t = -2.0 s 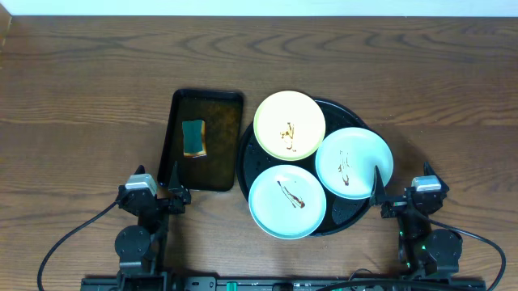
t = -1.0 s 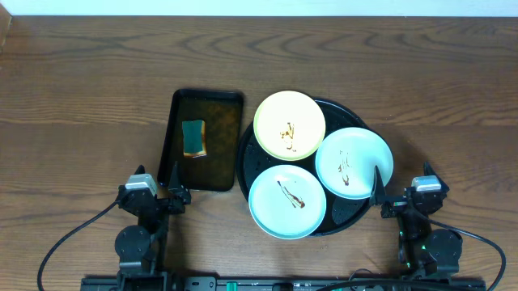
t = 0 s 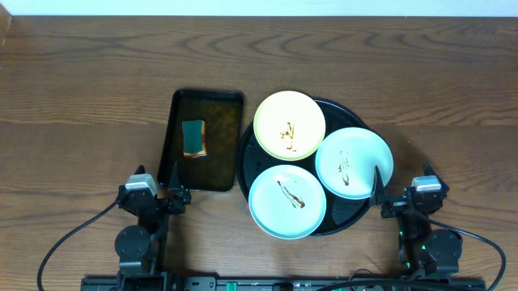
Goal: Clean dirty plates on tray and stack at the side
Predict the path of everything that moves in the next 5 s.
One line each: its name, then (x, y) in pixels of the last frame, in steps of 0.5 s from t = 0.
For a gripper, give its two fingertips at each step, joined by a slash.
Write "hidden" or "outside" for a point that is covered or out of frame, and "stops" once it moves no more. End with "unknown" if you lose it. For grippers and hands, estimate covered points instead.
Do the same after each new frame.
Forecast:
robot's left gripper: (144, 168)/(176, 164) (148, 177)/(179, 172) (146, 172)/(178, 165) (146, 155)/(179, 148) (173, 126)/(200, 122) (185, 140)/(208, 137) (184, 141)/(202, 138) (187, 140)/(203, 139) (194, 139)/(196, 139) (199, 136)/(200, 136) (202, 141)/(204, 141)
robot's right gripper: (376, 167)/(422, 163) (382, 168)/(425, 169) (382, 166)/(425, 170) (374, 152)/(416, 155) (374, 151)/(416, 154) (374, 151)/(416, 154) (374, 151)/(416, 154) (374, 152)/(416, 155) (374, 152)/(416, 155) (388, 150)/(422, 155) (385, 164)/(400, 167)

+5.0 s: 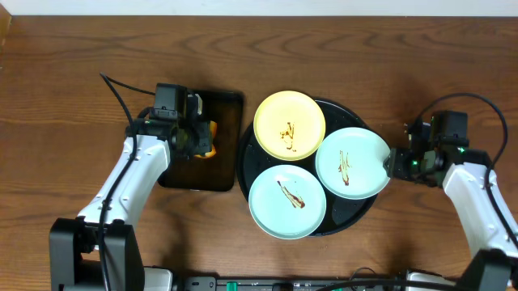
green and orange sponge: (204, 139) (204, 139) (204, 139) (205, 133) (196, 109) (195, 118) (200, 136) (202, 137) (223, 139) (291, 136) (344, 160)
robot's left gripper: (202, 141)/(204, 141) (202, 141)/(204, 141) (202, 141)/(204, 141) (203, 137)/(204, 137) (191, 106)/(193, 106) (193, 123)/(194, 123) (197, 140)/(198, 140) (197, 140)/(199, 140) (217, 144)/(219, 144) (292, 132)/(294, 132) (345, 163)/(347, 164)
robot's right gripper: (385, 164)/(400, 167) (383, 165)/(391, 167) stops

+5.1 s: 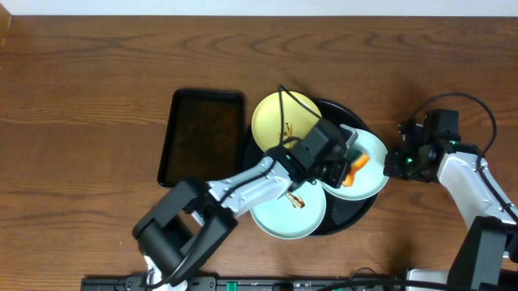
green and orange sponge: (353, 167) (351, 164) (345, 160) (337, 155) (275, 132) (222, 125) (201, 129) stops
pale green plate: (351, 164) (351, 161) (351, 162) (351, 166) (350, 166) (353, 158) (364, 141) (361, 137) (366, 129) (400, 138) (434, 147)
robot's left gripper: (350, 168)/(351, 169) (352, 173)/(354, 173) (329, 147)/(330, 147) (332, 156)/(333, 156) (269, 138)/(271, 138) (215, 126)/(216, 125) (196, 131)/(197, 130) stops
robot's right gripper: (387, 166)/(387, 166) (387, 167)/(387, 167) (386, 167)/(386, 167) (387, 168)/(387, 168) (384, 168)/(387, 169) (388, 160)/(388, 160) (405, 139)/(405, 139) (386, 131)/(386, 131) (397, 127)/(397, 127) (444, 138)/(444, 138) (495, 169)/(495, 169)

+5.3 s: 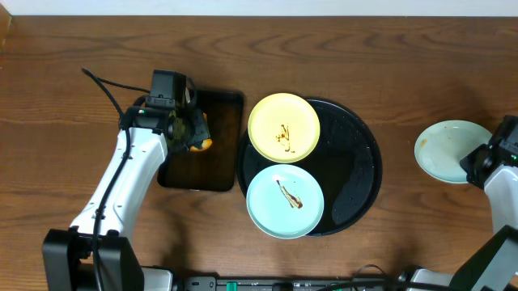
green and orange sponge: (199, 132) (199, 132) (212, 138) (249, 157) (275, 173) (301, 195) (308, 207) (291, 183) (280, 188) (305, 190) (294, 181)
robot's left gripper: (195, 134)/(197, 133) (195, 134)/(196, 134) (209, 140)/(210, 140) (251, 160)/(252, 160) (274, 171)/(276, 172) (301, 196)/(302, 196) (308, 211)/(310, 211) (284, 180)/(286, 180) (271, 191)/(273, 191) (306, 196)/(307, 196) (282, 195)/(283, 196)
robot's right gripper: (489, 174)/(489, 174) (458, 155)/(472, 168) (358, 170)/(374, 174) (326, 190)/(340, 191) (323, 203)/(323, 203) (323, 201)/(323, 201) (324, 201)/(324, 201) (324, 204)/(324, 204) stops

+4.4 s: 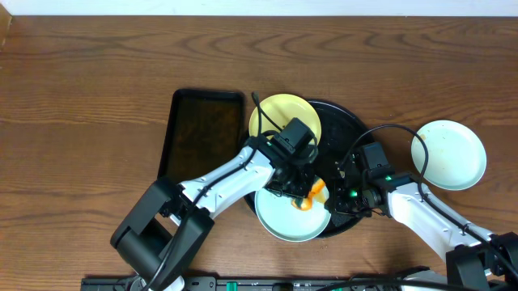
green and orange sponge: (307, 192) (296, 183) (285, 173) (303, 193) (286, 190) (292, 180) (298, 169) (252, 152) (222, 143) (218, 142) (218, 142)
light blue plate: (293, 205) (292, 202) (291, 199) (293, 203) (291, 201) (292, 201) (294, 201) (294, 199) (299, 200) (314, 199) (335, 186)
robot's left gripper: (305, 193)/(307, 194) (289, 199)/(290, 200) (274, 172)/(276, 173) (304, 195)/(305, 196) (278, 189)/(279, 190) (283, 169)/(284, 169) (296, 173)/(297, 174) (243, 151)/(245, 152) (213, 143)/(215, 143) stops
robot's right gripper: (326, 206)/(326, 206) (325, 206)/(325, 206) (325, 205)/(325, 205) (326, 206)/(326, 206) (325, 206)/(325, 206) (326, 205)/(326, 205) (326, 205)/(329, 206) (326, 200)/(328, 201) (330, 201)/(330, 201) (353, 193)/(353, 193) (371, 185)/(371, 185)

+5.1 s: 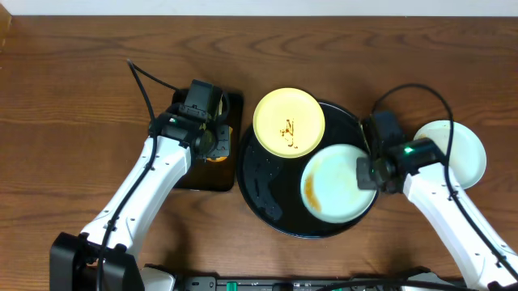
green and orange sponge: (218, 142) (218, 142) (218, 142) (218, 142) (218, 142) (218, 142) (218, 142) (218, 142) (218, 142) (218, 142) (249, 138)
light blue plate: (339, 184) (344, 163) (349, 142) (355, 121) (413, 120) (469, 141) (449, 154) stops
yellow plate: (289, 123) (289, 123) (289, 123) (289, 123) (289, 123) (289, 123) (289, 123) (289, 123) (289, 123) (291, 138) (292, 149)
robot's left gripper: (213, 144)/(215, 144) (213, 143)/(215, 143) (213, 144)/(215, 144) (213, 144)/(215, 144) (213, 144)/(215, 144) (213, 144)/(215, 144) (213, 144)/(215, 144) (213, 144)/(215, 144) (213, 144)/(215, 144) (213, 144)/(215, 144) (237, 138)/(238, 138)
robot's right gripper: (377, 174)/(377, 174) (397, 136)/(397, 136) (371, 114)/(371, 114) (385, 113)/(385, 113) (455, 126)/(455, 126) (512, 159)/(512, 159) (476, 145)/(491, 157) (376, 113)/(396, 117) (322, 126)/(336, 124) (323, 133)/(323, 133) (325, 151)/(325, 151)

